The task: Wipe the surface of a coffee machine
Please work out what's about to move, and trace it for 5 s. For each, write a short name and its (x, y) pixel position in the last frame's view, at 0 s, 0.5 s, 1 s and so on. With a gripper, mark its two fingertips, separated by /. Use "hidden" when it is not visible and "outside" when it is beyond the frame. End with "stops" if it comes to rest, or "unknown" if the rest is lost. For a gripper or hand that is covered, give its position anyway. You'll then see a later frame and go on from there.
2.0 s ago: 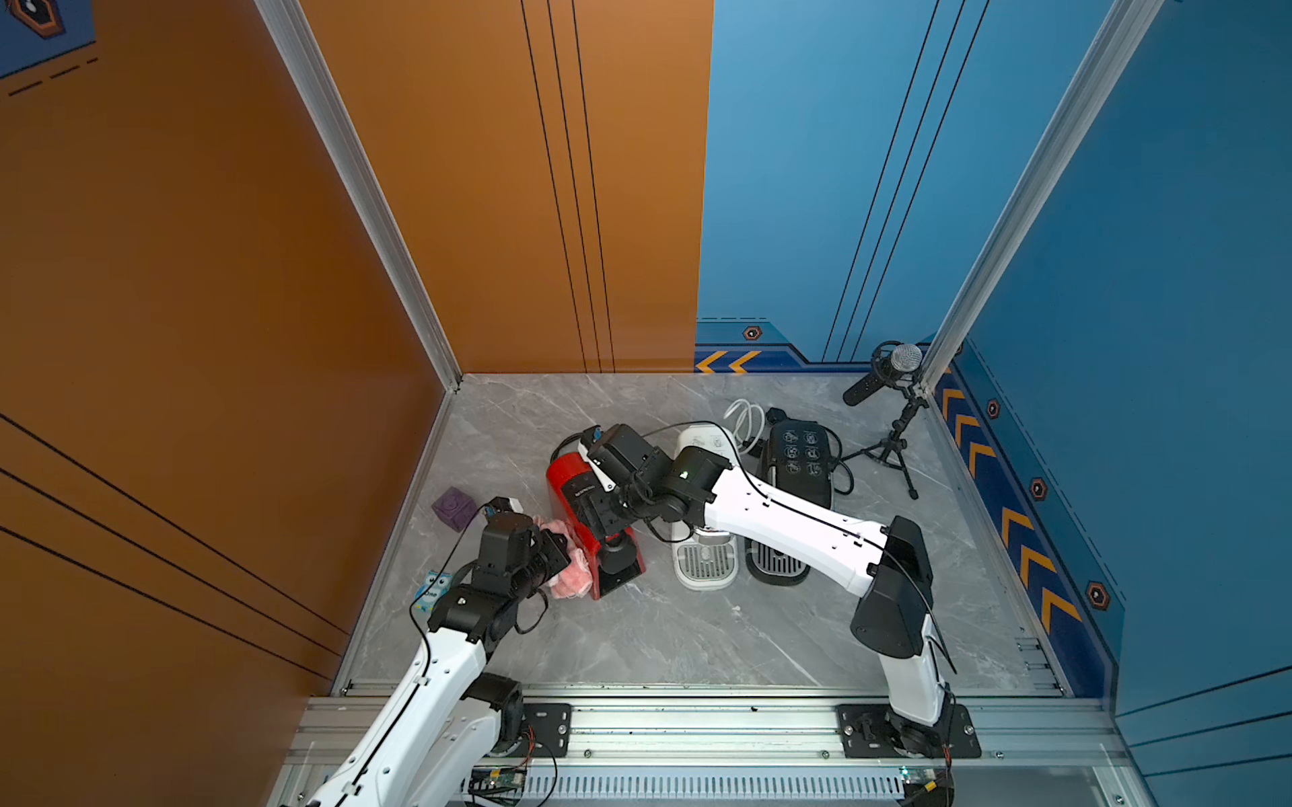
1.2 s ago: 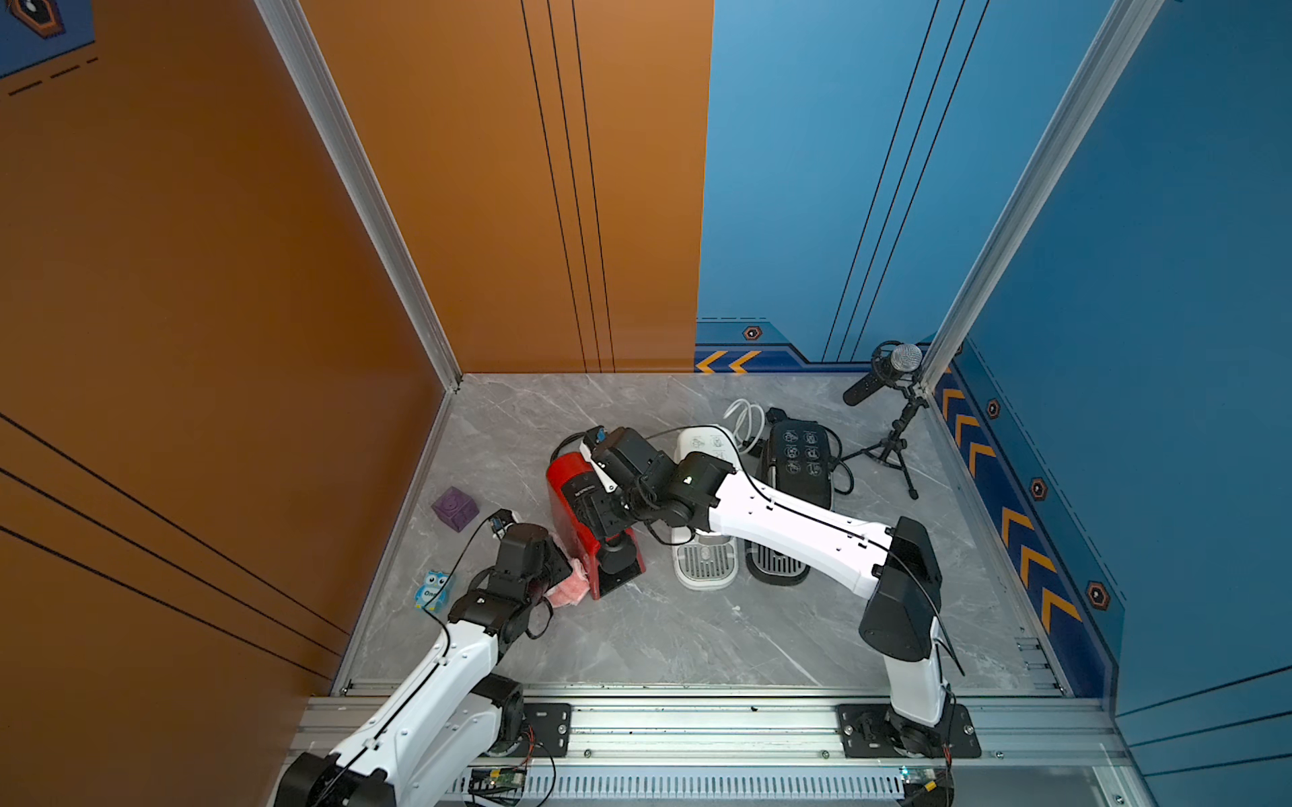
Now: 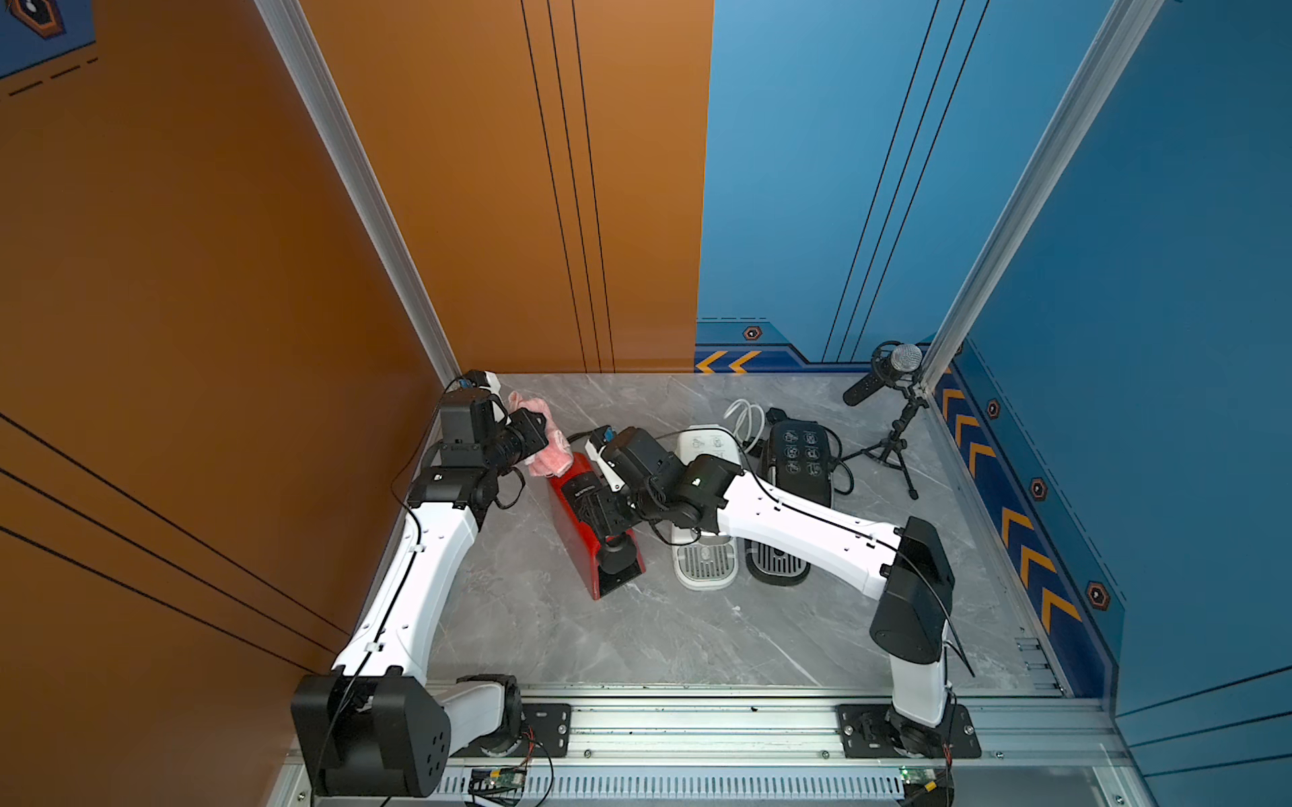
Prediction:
pink cloth: (539, 434) (553, 432) (535, 467) (537, 487) (536, 490) (532, 457) (536, 462) (534, 478) (532, 490) (529, 486) (525, 482)
robot's left gripper: (534, 421)/(543, 416) (544, 422)/(552, 417) (538, 454)/(545, 448) (535, 478)/(541, 472) (532, 476)/(537, 469) (531, 451)/(536, 445) (544, 460)/(550, 454) (543, 493)/(549, 487) (526, 473)/(531, 466) (503, 481)/(511, 474) (517, 470)/(525, 466)

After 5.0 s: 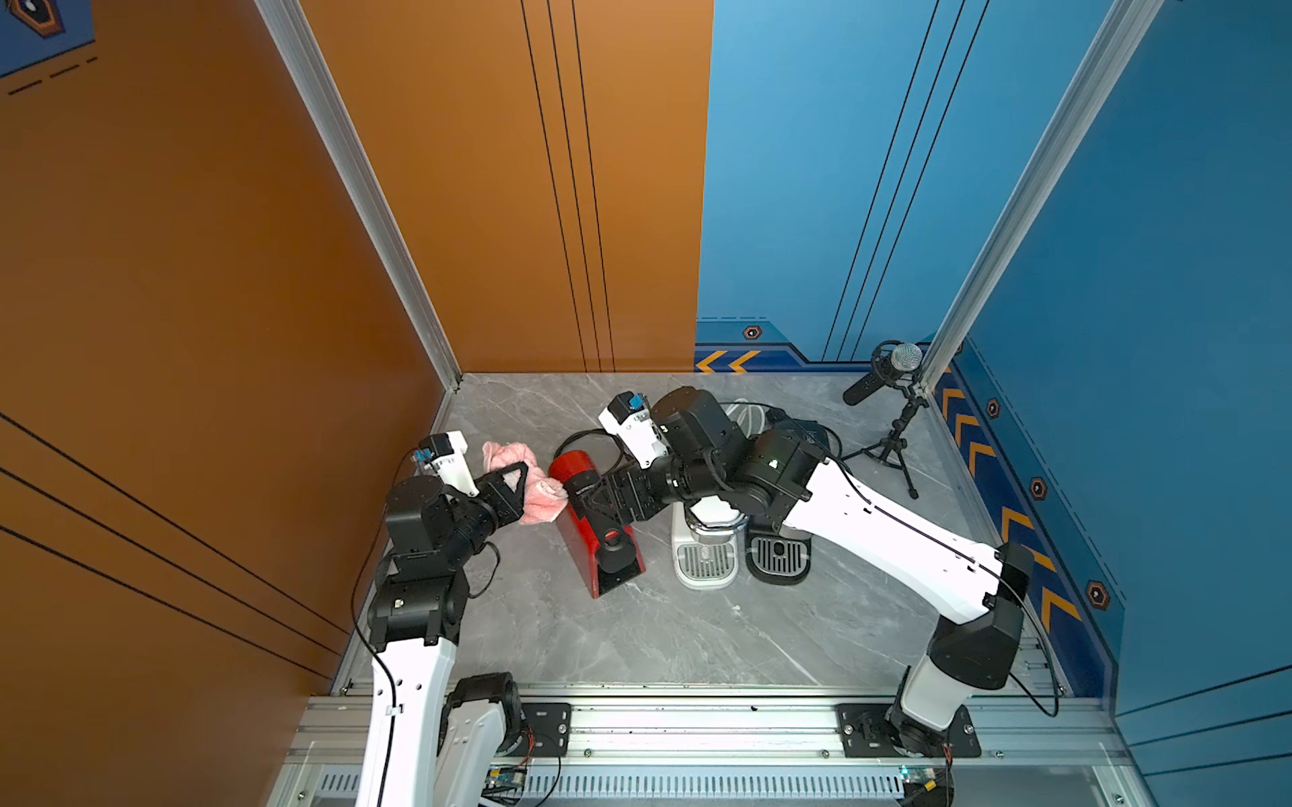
pink cloth: (525, 482) (552, 484) (579, 486) (608, 515) (644, 577) (630, 597) (610, 589) (610, 589) (619, 574) stops
robot's left gripper: (517, 470)/(525, 466) (557, 454)/(564, 454) (584, 469)/(590, 469) (582, 485)/(614, 484) (559, 481)/(595, 471) (557, 498)/(593, 490) stops
robot's right gripper: (585, 502)/(617, 485) (571, 503)/(598, 491) (580, 507)/(592, 502) (609, 518)/(613, 516) (655, 597)/(660, 594) (642, 612)/(648, 609) (620, 594)/(626, 590) (618, 594)/(623, 591) (630, 591)/(635, 588) (623, 574)/(629, 571) (633, 586)/(639, 584)

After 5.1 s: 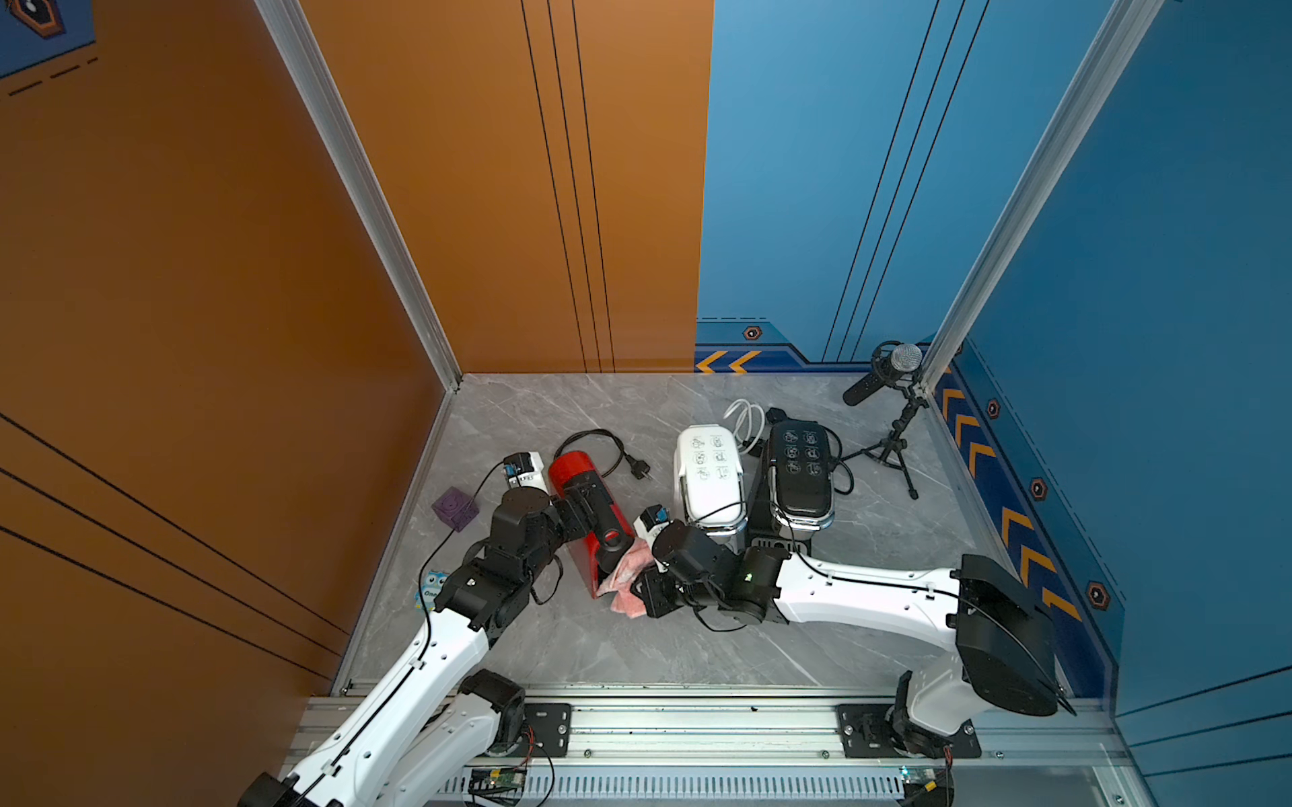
pink cloth: (626, 577) (608, 585) (604, 586) (602, 586) (609, 590) (619, 592) (624, 587) (622, 585) (624, 583) (614, 591) (606, 594)
robot's right gripper: (632, 586)/(637, 584) (611, 588)/(616, 586) (609, 593)/(614, 590) (609, 585)/(614, 583) (624, 597)/(629, 595) (615, 599)/(620, 598) (627, 591)/(632, 589) (625, 582)/(630, 580) (615, 587)/(620, 585) (613, 596)/(619, 594) (598, 589)/(604, 587)

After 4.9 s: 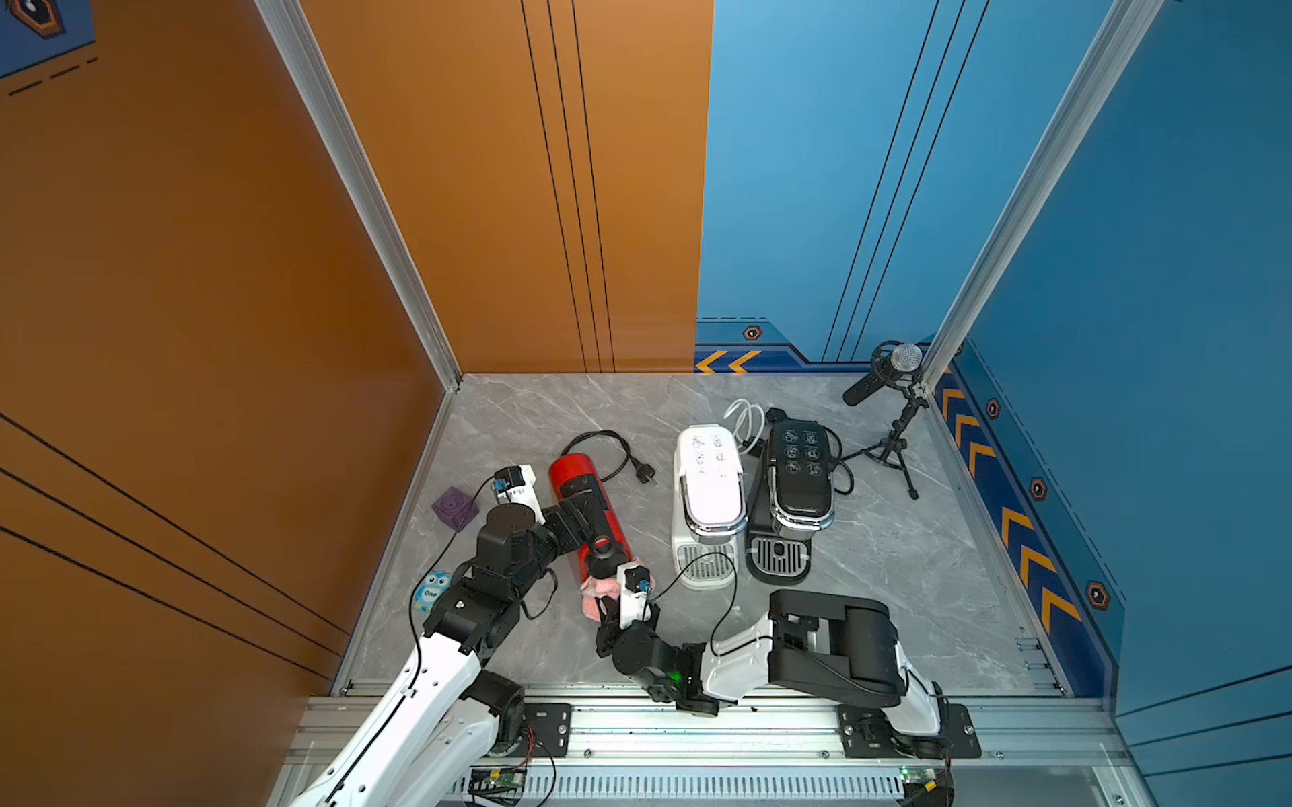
pink cloth: (606, 597) (606, 579) (624, 575) (621, 569) (619, 565) (618, 565) (623, 565) (622, 560) (618, 554) (624, 546) (628, 545)
red coffee machine: (591, 525) (589, 514) (589, 514) (589, 514) (588, 513) (586, 509) (585, 508) (585, 508) (584, 500) (581, 486) (581, 486)
robot's left gripper: (561, 511)/(591, 499) (562, 510)/(591, 498) (563, 511)/(592, 499) (563, 510)/(591, 499) (562, 510)/(590, 499) (561, 512)/(589, 499) (560, 515)/(588, 502) (557, 516)/(584, 503) (553, 515)/(580, 501) (550, 555)/(579, 539) (544, 549)/(574, 532)
robot's right gripper: (599, 589)/(604, 587) (600, 574)/(606, 572) (611, 580)/(616, 578) (603, 568)/(609, 565) (600, 558)/(606, 555) (600, 564)/(606, 562) (610, 568)/(616, 567) (610, 565)/(616, 563) (594, 550)/(600, 548) (605, 550)/(611, 549) (613, 553)/(619, 551)

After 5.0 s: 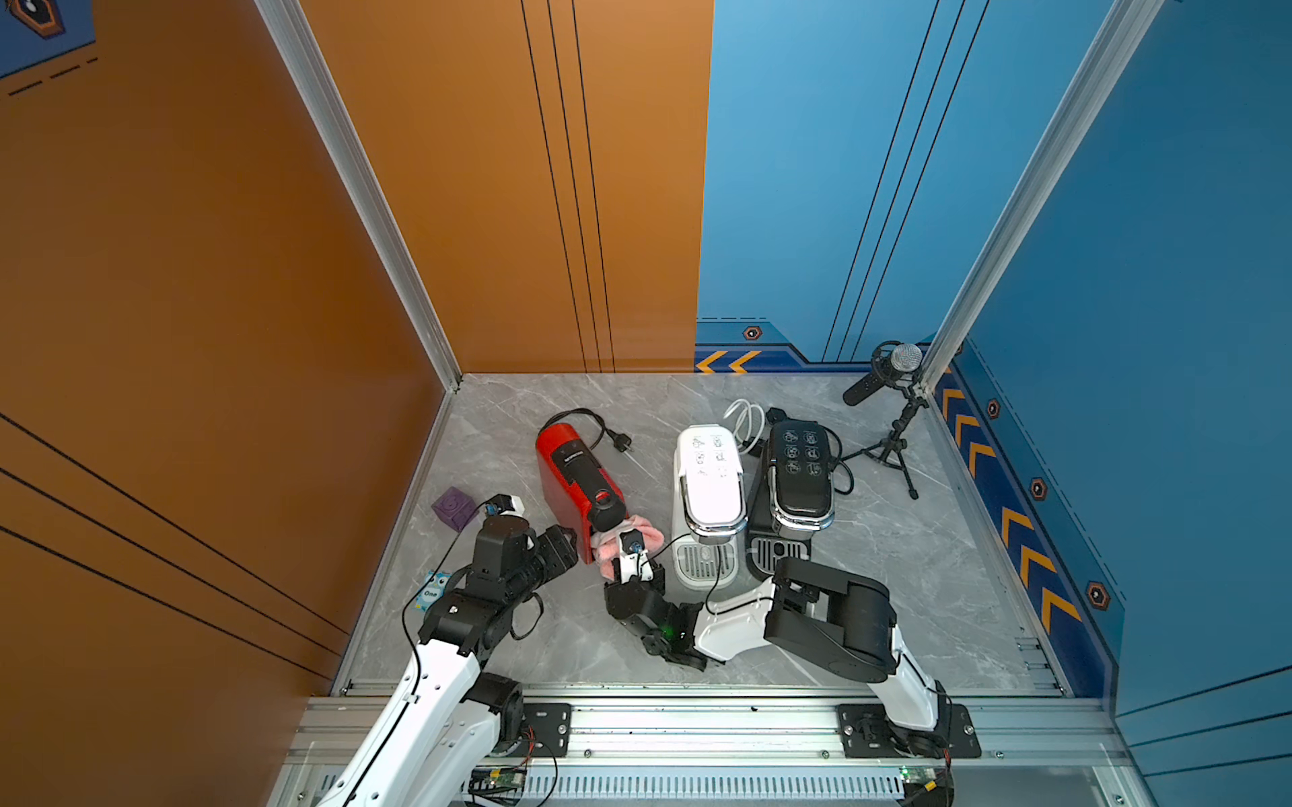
pink cloth: (628, 545) (618, 537) (598, 539) (584, 521) (577, 510) (598, 526) (611, 574) (617, 597) stops
red coffee machine: (581, 486) (581, 484) (569, 474) (561, 462) (555, 452) stops
robot's left gripper: (544, 549)/(574, 533) (540, 533)/(572, 516) (536, 537)/(569, 519) (525, 549)/(558, 528) (523, 550)/(555, 528) (524, 549)/(556, 527) (535, 550)/(566, 531) (550, 547)/(585, 532) (574, 533)/(611, 522) (612, 514)/(655, 512) (610, 509)/(655, 507)
robot's right gripper: (613, 553)/(619, 552) (603, 540)/(609, 539) (580, 546)/(585, 544) (566, 534)/(571, 532) (563, 526)/(568, 523) (590, 538)/(595, 535) (612, 603)/(625, 595) (635, 637)/(672, 615) (666, 598)/(705, 576) (745, 572)/(776, 562) (802, 593)/(815, 596)

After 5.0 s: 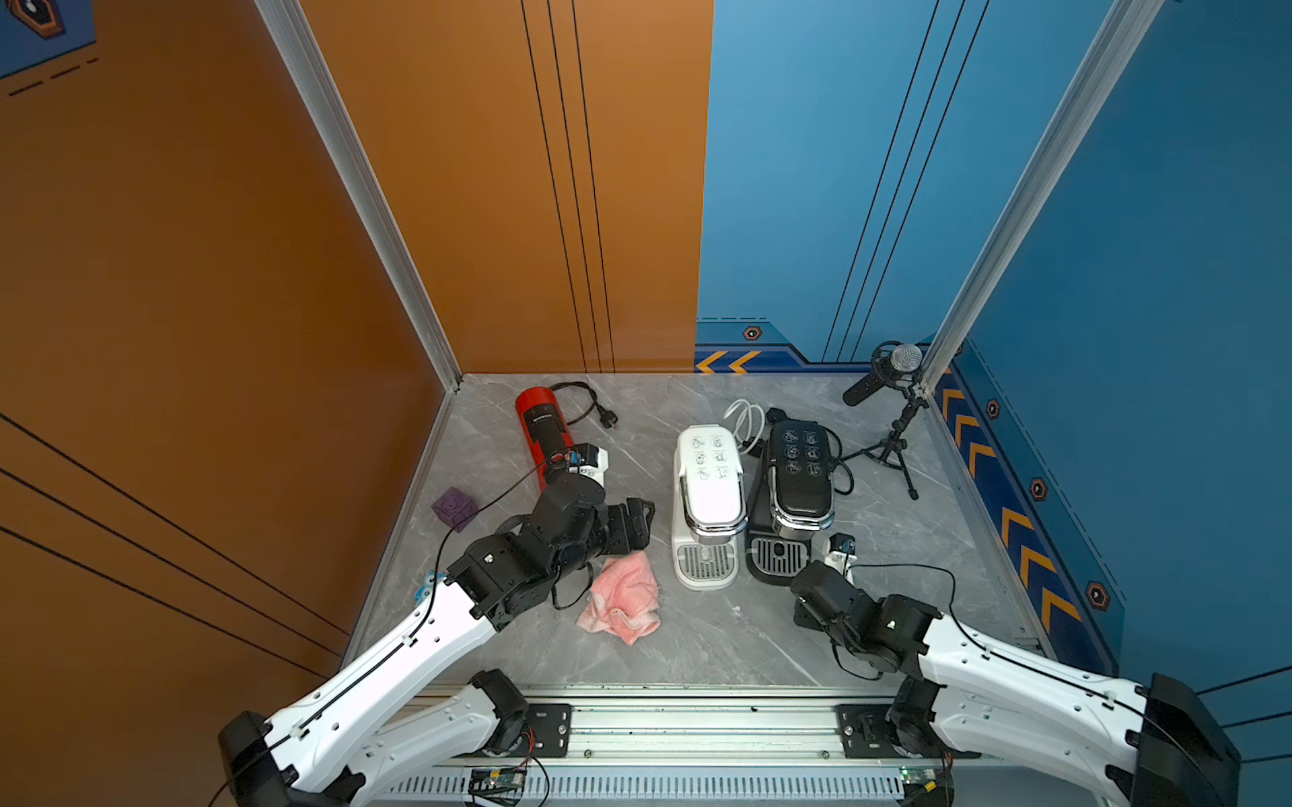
pink cloth: (622, 597) (622, 597) (622, 597) (622, 597) (622, 597) (622, 597) (622, 597) (622, 596) (626, 580) (629, 566) (619, 577)
black coffee machine: (791, 498) (790, 495) (787, 480) (785, 453) stops
robot's left gripper: (609, 509)/(654, 507) (594, 508)/(639, 503) (588, 507)/(632, 500) (583, 510)/(627, 503) (583, 514)/(626, 506) (577, 511)/(620, 503) (564, 522)/(606, 512) (508, 568)/(548, 539) (482, 586)/(509, 543) (486, 577)/(512, 535) (492, 574)/(518, 533)
robot's right gripper: (801, 593)/(814, 596) (782, 581)/(790, 585) (778, 566)/(781, 568) (780, 534)/(783, 536) (750, 555)/(760, 559) (727, 544)/(737, 548) (732, 571)/(751, 573) (625, 599)/(657, 583) (591, 627)/(628, 599) (612, 604)/(630, 593) (619, 610)/(622, 607)

